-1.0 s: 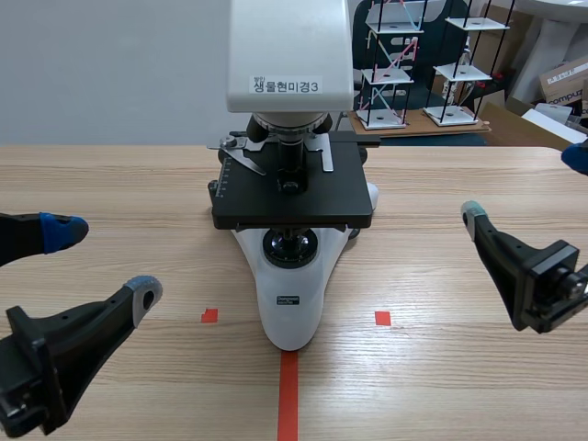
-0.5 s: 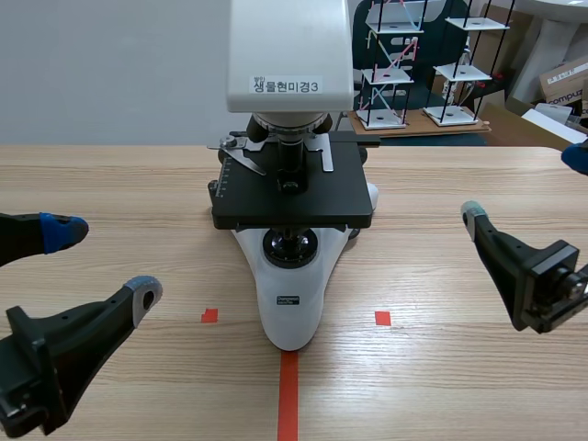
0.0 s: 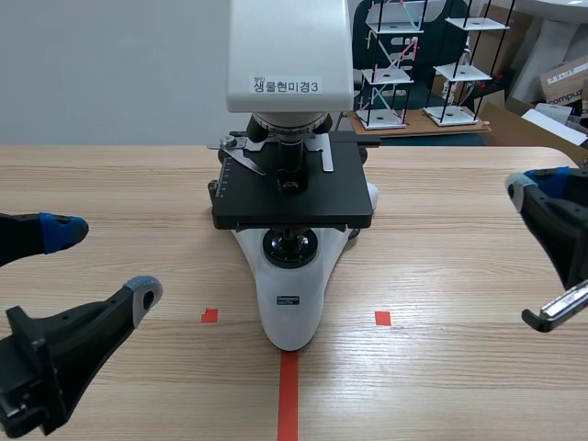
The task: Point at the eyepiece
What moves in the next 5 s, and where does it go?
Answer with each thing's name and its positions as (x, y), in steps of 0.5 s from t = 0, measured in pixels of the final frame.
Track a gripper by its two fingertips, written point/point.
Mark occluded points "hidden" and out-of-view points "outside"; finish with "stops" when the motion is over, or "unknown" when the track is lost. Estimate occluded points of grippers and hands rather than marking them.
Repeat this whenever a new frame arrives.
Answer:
robot's right gripper: (522, 186)/(531, 180) (512, 143)/(512, 143) outside outside outside outside stops

